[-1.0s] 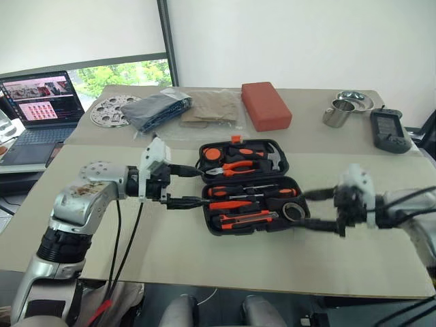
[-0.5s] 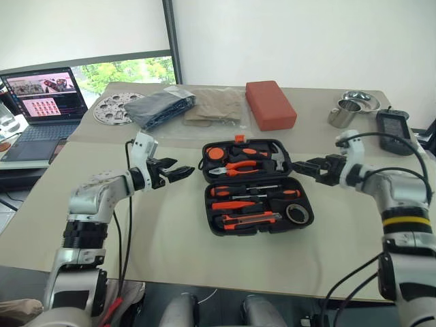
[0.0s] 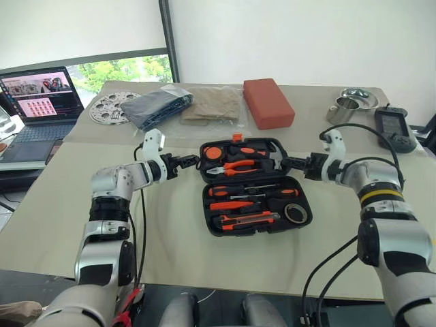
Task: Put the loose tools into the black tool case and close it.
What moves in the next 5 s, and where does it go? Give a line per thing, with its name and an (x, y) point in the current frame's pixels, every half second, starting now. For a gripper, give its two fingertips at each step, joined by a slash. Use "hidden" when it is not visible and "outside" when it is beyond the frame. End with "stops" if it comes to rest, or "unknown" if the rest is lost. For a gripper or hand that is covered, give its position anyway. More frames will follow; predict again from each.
black tool case with orange latch: (252, 186) (251, 186) (251, 186) (250, 185) (252, 177) (255, 172) (257, 183) (253, 198) (251, 198) (250, 193) (249, 175)
left gripper: (196, 156)/(200, 160) (198, 157)/(202, 161) (204, 162)/(206, 166) (203, 157)/(206, 164) (206, 146)/(208, 152) (207, 140)/(210, 144) (206, 157)/(209, 161) (187, 182)/(188, 203) (199, 154)/(208, 183) (248, 156)/(250, 187) (244, 157)/(250, 184)
right gripper: (285, 159)/(281, 162) (286, 157)/(283, 161) (287, 157)/(283, 161) (289, 159)/(285, 163) (298, 158)/(295, 162) (308, 157)/(305, 162) (310, 169)/(305, 173) (337, 193)/(328, 207) (317, 216)/(308, 228) (281, 224)/(276, 237) (292, 179)/(281, 188)

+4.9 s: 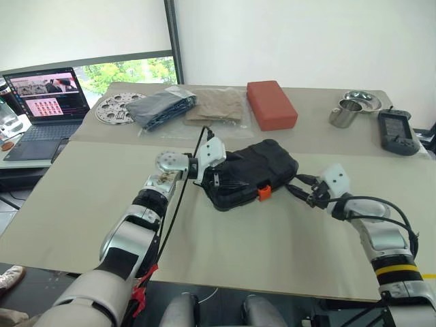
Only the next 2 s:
left gripper: (244, 158)/(249, 185) (245, 155)/(254, 180) (249, 155)/(258, 180) (247, 156)/(257, 181) (241, 154)/(251, 179)
right gripper: (295, 176)/(285, 185) (279, 193)/(268, 200) (270, 190)/(261, 197) (267, 190)/(264, 193) (276, 193)/(272, 196)

